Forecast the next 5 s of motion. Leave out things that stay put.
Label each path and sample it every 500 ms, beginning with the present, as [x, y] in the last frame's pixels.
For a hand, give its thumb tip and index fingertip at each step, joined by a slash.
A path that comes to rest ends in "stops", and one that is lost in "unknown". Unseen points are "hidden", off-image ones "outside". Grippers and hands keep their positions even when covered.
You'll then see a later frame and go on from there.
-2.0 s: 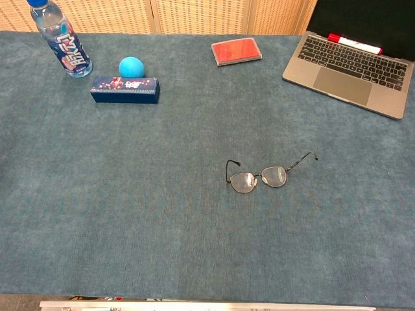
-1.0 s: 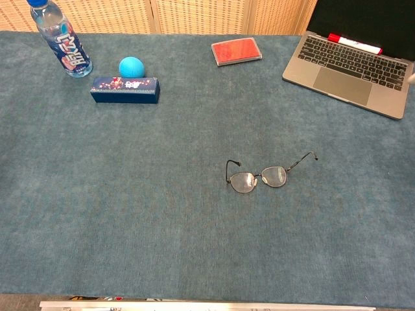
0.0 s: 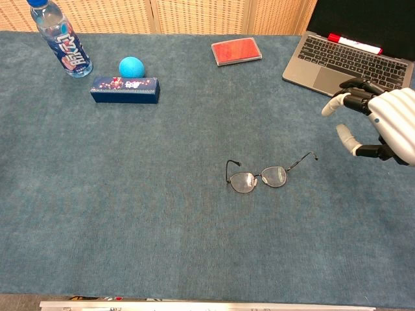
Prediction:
metal-framed eyeglasses: [265, 175] [265, 175] [265, 175] [263, 175] [261, 176] [259, 177] stops
white and black robot hand: [339, 126]/[324, 114] [323, 129]/[307, 117] [311, 132]/[294, 122] [300, 137]/[286, 127] [288, 141]/[275, 132] [277, 145]/[265, 136] [272, 148]/[260, 141] [270, 151]/[258, 144] [267, 153]/[256, 146] [265, 156]/[254, 150] [262, 158]/[251, 151]

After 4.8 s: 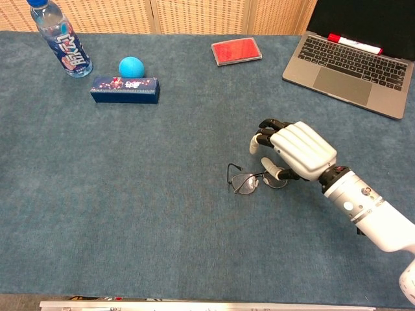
white and black robot hand: [263, 159]/[252, 153] [262, 157]/[250, 147] [260, 161]/[248, 149] [261, 162]/[249, 150] [263, 162]/[252, 151] [260, 160]/[248, 148] [257, 146]/[243, 131] [254, 144]/[239, 128] [224, 159]/[208, 144] [227, 152]/[211, 137] [239, 145]/[225, 132]

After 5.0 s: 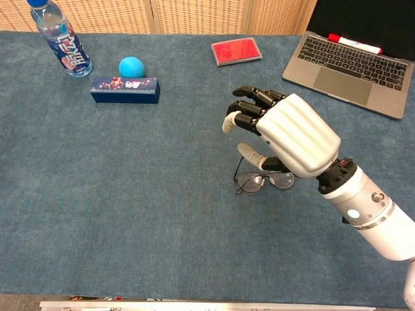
white and black robot hand: [239, 145]/[225, 132] [252, 137]/[238, 127] [258, 139]/[245, 130] [266, 142]/[253, 133] [274, 144]/[262, 135] [281, 147]/[269, 138] [286, 153]/[274, 145] [287, 158]/[275, 150] [288, 159]/[277, 153] [290, 163]/[279, 156] [291, 165]/[281, 157]

